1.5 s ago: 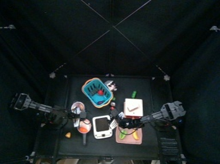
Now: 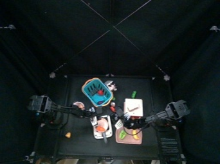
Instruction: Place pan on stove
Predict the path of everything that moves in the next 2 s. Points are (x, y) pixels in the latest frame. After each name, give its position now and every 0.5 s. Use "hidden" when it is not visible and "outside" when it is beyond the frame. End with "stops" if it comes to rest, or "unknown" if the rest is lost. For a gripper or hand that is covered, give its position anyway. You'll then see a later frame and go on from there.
orange toy food: (100, 129) (100, 128) (100, 127) (100, 126) (100, 125)

